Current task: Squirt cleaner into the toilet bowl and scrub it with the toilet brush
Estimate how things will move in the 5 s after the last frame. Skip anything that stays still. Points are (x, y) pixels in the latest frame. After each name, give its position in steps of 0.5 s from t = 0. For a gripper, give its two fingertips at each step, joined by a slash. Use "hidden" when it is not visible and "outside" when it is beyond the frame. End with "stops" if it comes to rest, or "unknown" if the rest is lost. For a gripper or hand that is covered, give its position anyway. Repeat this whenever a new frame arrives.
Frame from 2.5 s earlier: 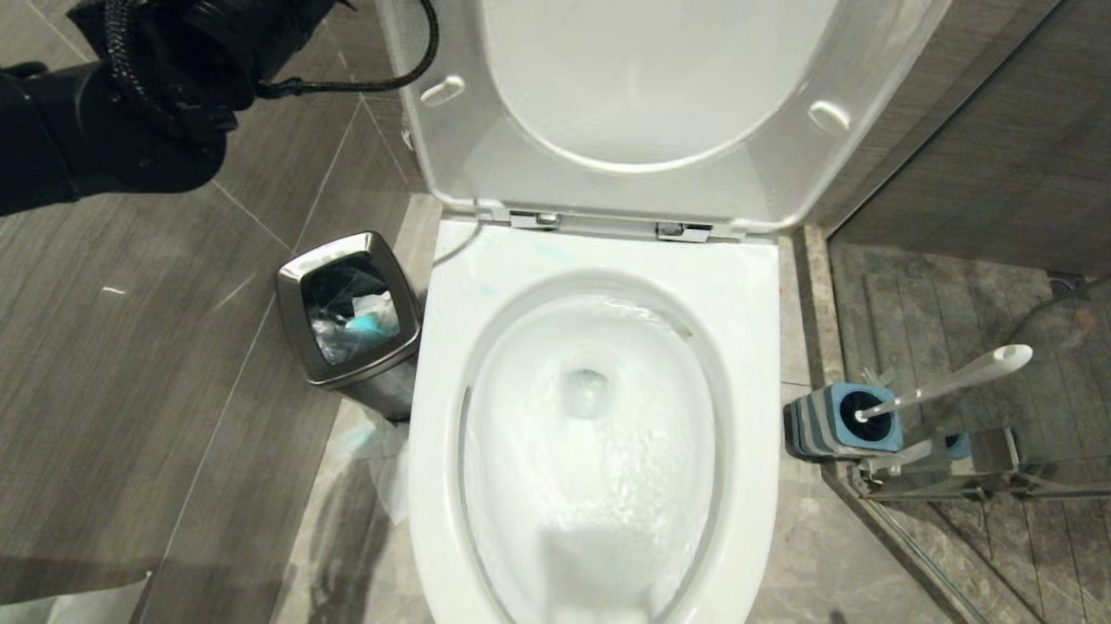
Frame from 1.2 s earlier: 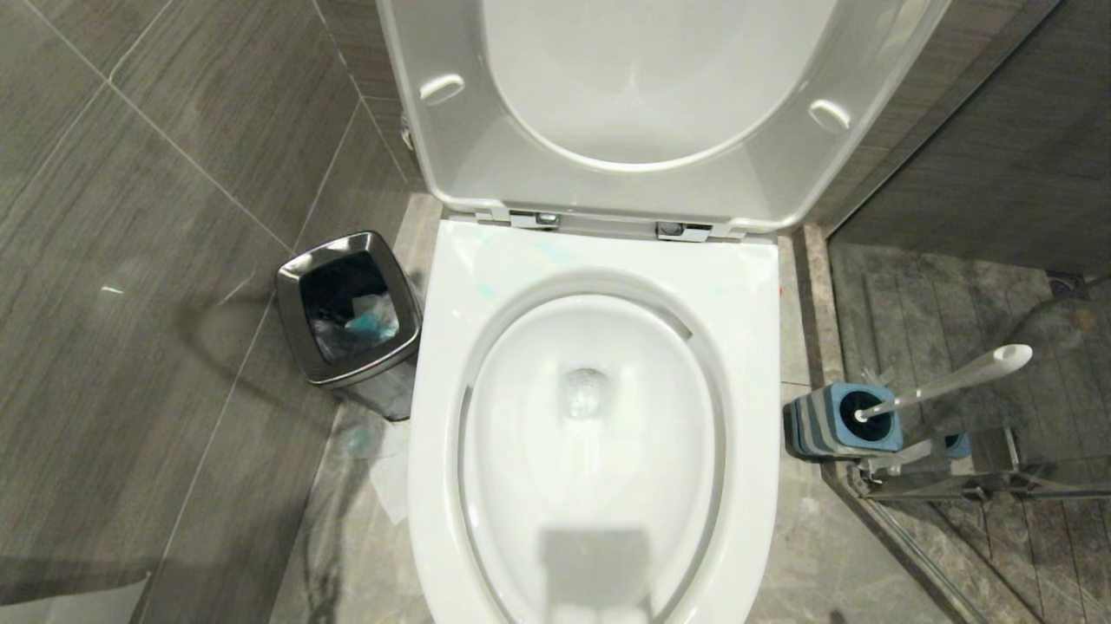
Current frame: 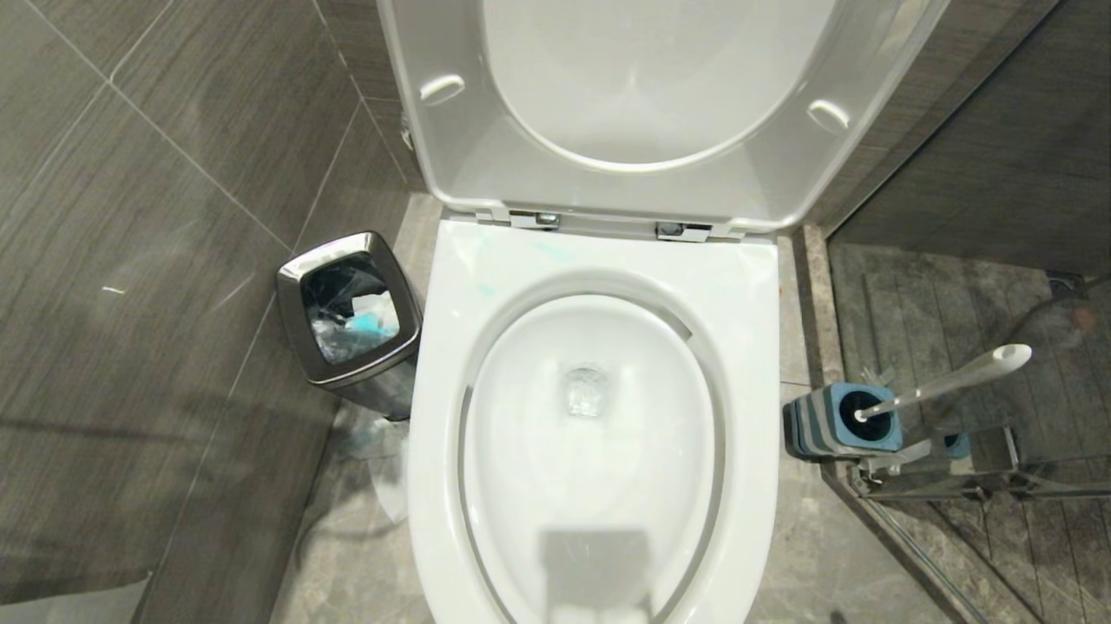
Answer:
white toilet seat ring: (646, 87) (643, 93) (638, 105) (636, 108) stops
white toilet lid: (647, 78) (644, 85) (637, 98) (633, 103) (630, 108) stops
robot's left gripper: outside outside (31, 55)/(31, 54) (53, 58)/(54, 56) (59, 68)/(60, 67) outside outside outside outside outside outside

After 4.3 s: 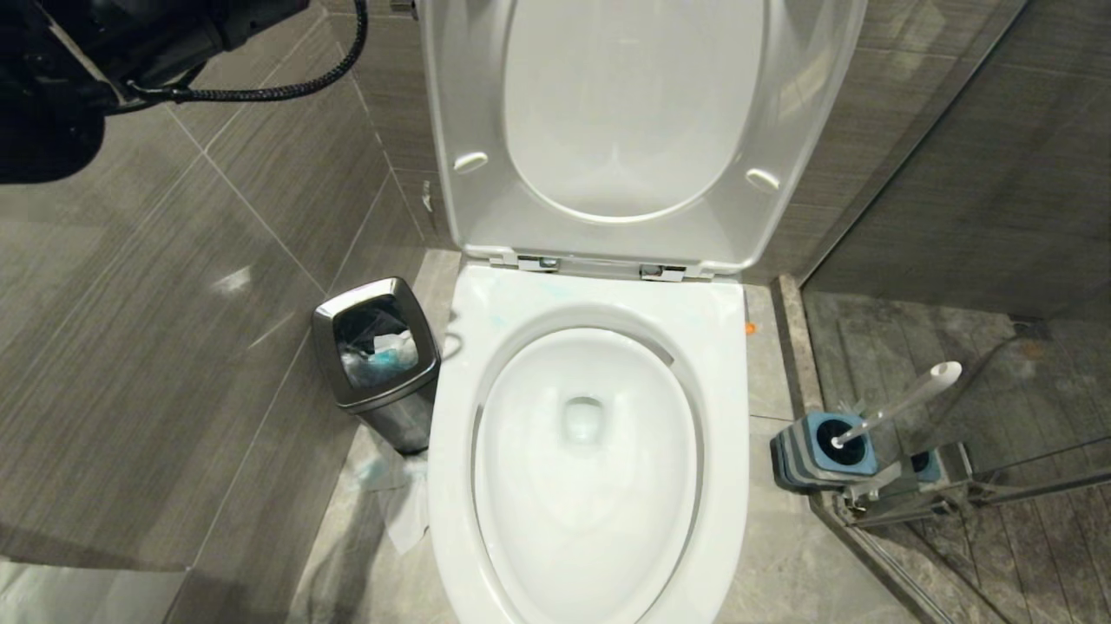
white toilet seat ring: (632, 114) (632, 114) (632, 114) (632, 115) (634, 116) (641, 122) (648, 128) (649, 173) (643, 237) (637, 294) (634, 329)
robot's left gripper: outside outside outside outside outside (452, 19)/(453, 18) outside outside outside outside (433, 15)/(435, 15)

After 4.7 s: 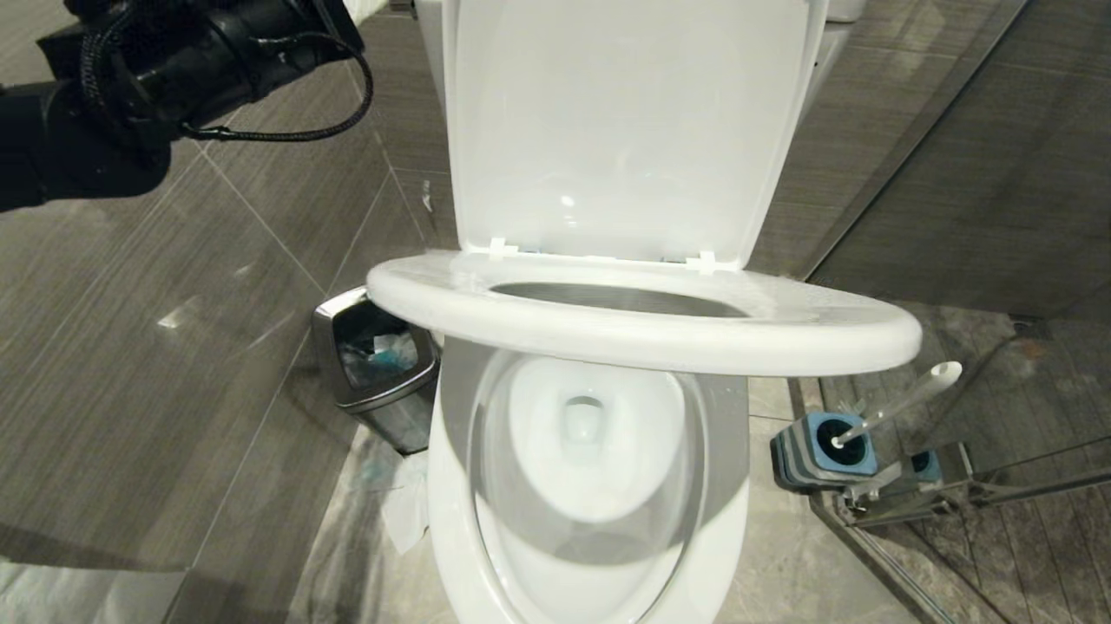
white toilet seat ring: (635, 312) (633, 338) (630, 364) (628, 388) (624, 404) (622, 418) (620, 427) (618, 433) (616, 439) stops
robot's left gripper: outside (441, 28)/(443, 27) (467, 50)/(469, 50) (475, 59)/(476, 59) (482, 82)/(483, 82) (449, 58)/(451, 58) (432, 46)/(433, 46) (447, 59)/(448, 59) (455, 73)/(456, 73) (461, 91)/(463, 91) (475, 116)/(476, 116)

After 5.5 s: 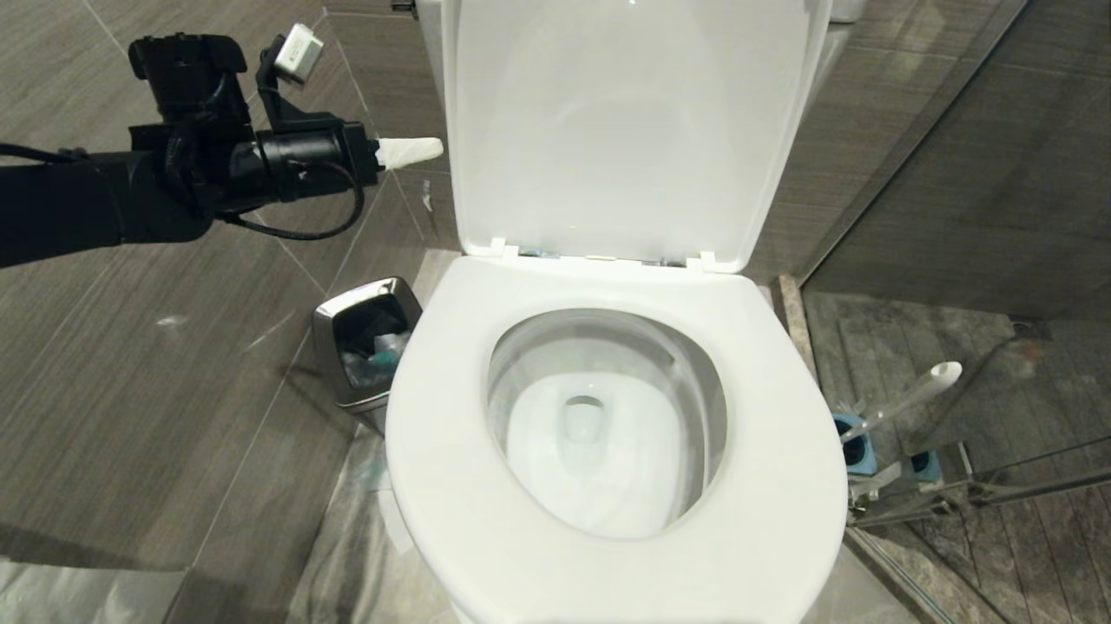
white toilet lid: (628, 111) (628, 111) (628, 111) (628, 111) (628, 111) (628, 111) (631, 111) (644, 111) (662, 121) (648, 241) (642, 251)
robot's left gripper: (453, 151)/(454, 151) (435, 165)/(436, 165) (448, 131)/(449, 131) (450, 113)/(451, 113) (450, 115)/(452, 114) (476, 123)/(477, 123) (493, 142)/(494, 142) (505, 177)/(506, 177) (501, 216)/(501, 216) (446, 246)/(446, 246) (381, 221)/(381, 221)

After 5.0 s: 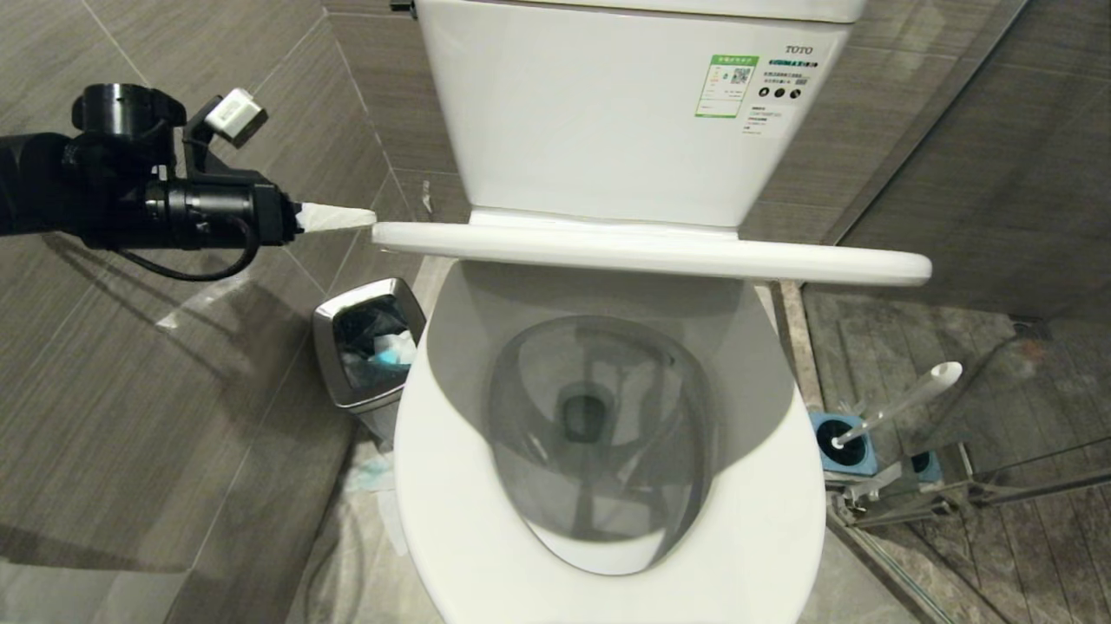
white toilet lid: (642, 251) (642, 274) (640, 290) (639, 305) (638, 319) (637, 331) (635, 342) (632, 350) (625, 350) (619, 350) (614, 352)
robot's left gripper: (381, 221)/(381, 221) (302, 145)/(303, 145) outside outside outside (233, 172)/(234, 175) (221, 278)/(222, 280) (278, 279)/(280, 282) (294, 284)/(296, 286) (317, 295)/(319, 297) (331, 298)/(333, 300)

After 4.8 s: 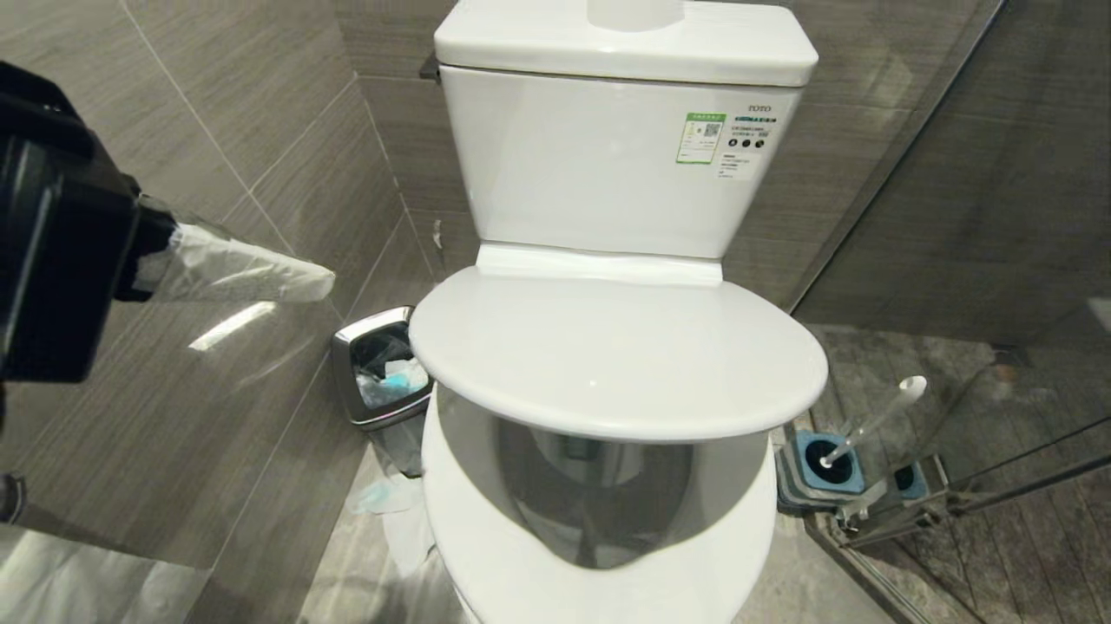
white toilet lid: (614, 350) (613, 356) (611, 361) (609, 367) (605, 395) (600, 423) (597, 439) stops
robot's left gripper: (327, 297)/(329, 299) (356, 292)/(358, 294) (502, 209)/(505, 210) (547, 333)/(550, 335) (555, 437)/(557, 439) (558, 520)/(560, 523) (583, 535)/(585, 537) (584, 595)/(586, 597) outside outside outside

